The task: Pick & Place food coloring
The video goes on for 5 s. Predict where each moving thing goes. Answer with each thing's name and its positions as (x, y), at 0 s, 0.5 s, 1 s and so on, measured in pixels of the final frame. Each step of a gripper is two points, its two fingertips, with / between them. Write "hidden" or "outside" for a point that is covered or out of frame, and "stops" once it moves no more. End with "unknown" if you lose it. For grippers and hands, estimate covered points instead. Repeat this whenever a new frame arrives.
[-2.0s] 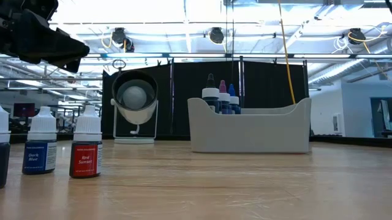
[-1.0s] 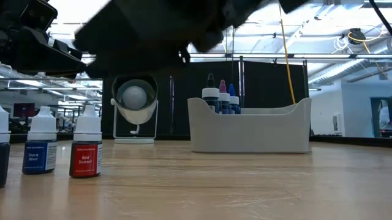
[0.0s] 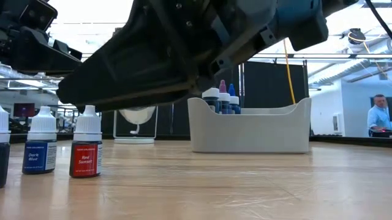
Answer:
Red Sunset food coloring bottle: (86, 144) (86, 144) (86, 144) (86, 144) (86, 138) (102, 101) (151, 55) (200, 10) (240, 37) (252, 68) (252, 88)
robot's left gripper: (85, 66)/(79, 64) (85, 66)/(79, 64) (85, 66)/(79, 64) (85, 66)/(79, 64) (85, 66)/(79, 64) (86, 66)/(79, 64) (91, 46)/(85, 42) (89, 47)/(83, 44) (89, 49)/(84, 46) (90, 58)/(85, 56) (89, 60)/(84, 58)
robot's right gripper: (60, 101)/(80, 110) (67, 111)/(86, 116) (65, 120)/(84, 122) (58, 144)/(79, 142) (68, 147)/(76, 146) (84, 67)/(89, 71) outside (191, 2)/(190, 5) (236, 46)/(237, 47) (248, 75)/(249, 76) (241, 95)/(242, 95)

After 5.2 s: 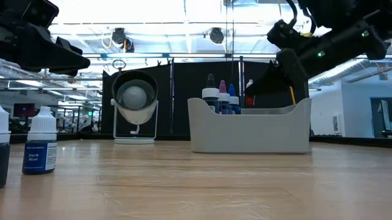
Red Sunset food coloring bottle: (250, 94) (254, 105) (253, 108) (253, 110) (254, 110) (254, 109) (254, 109) hidden hidden hidden hidden
robot's left gripper: (89, 61)/(84, 59) (90, 67)/(84, 66) (90, 67)/(84, 66) (90, 67)/(85, 66) (90, 67)/(85, 66) (90, 67)/(85, 66) (90, 67)/(85, 65) (90, 67)/(85, 65) (90, 67)/(85, 65) (93, 68)/(88, 66) (95, 60)/(91, 58)
robot's right gripper: (241, 94)/(243, 94) (246, 104)/(247, 104) (246, 111)/(248, 111) (247, 111)/(248, 111) (247, 111)/(248, 111) (247, 111)/(248, 111) (245, 109)/(247, 109) (245, 108)/(248, 108) (242, 70)/(245, 73) (269, 41)/(269, 41) (305, 20)/(305, 20)

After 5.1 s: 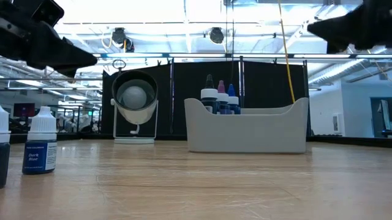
robot's left gripper: (97, 59)/(93, 57) (99, 39)/(94, 35) (59, 42)/(43, 36) outside outside outside outside outside outside outside outside
robot's right gripper: (304, 24)/(304, 24) (307, 45)/(307, 45) (307, 68)/(307, 68) (303, 74)/(303, 74) (300, 64)/(300, 64) (300, 67)/(300, 67) (300, 69)/(300, 69) stops

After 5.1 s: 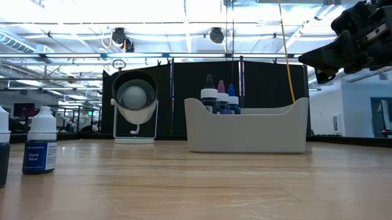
robot's left gripper: outside outside outside outside outside outside outside (271, 50)/(274, 46) (273, 97)/(276, 96) (271, 109)/(274, 109) (274, 112)/(277, 112)

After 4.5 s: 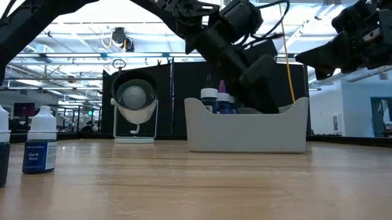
robot's left gripper: (271, 109)/(274, 109) (274, 112)/(277, 112) (278, 107)/(283, 107) outside (87, 22)/(86, 21) (107, 41)/(106, 40) (88, 30)/(88, 30) (89, 35)/(89, 34) (95, 38)/(93, 37) stops
robot's right gripper: (297, 71)/(297, 71) (296, 66)/(296, 66) (295, 65)/(295, 65) (296, 66)/(296, 66) (296, 64)/(296, 64) (305, 56)/(305, 56) (291, 60)/(291, 60) outside outside outside outside

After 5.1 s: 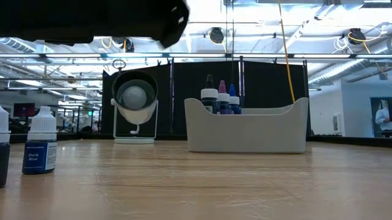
orange food coloring bottle: hidden hidden hidden hidden hidden hidden hidden hidden (84, 36) (201, 18) (252, 63)
robot's left gripper: (94, 37)/(90, 36) (93, 37)/(90, 36) (93, 37)/(90, 36) (94, 36)/(90, 35) (94, 34)/(91, 33) (95, 29)/(92, 27) stops
robot's right gripper: outside outside outside outside outside outside outside outside outside (195, 0)/(197, 3) (248, 57)/(248, 57)

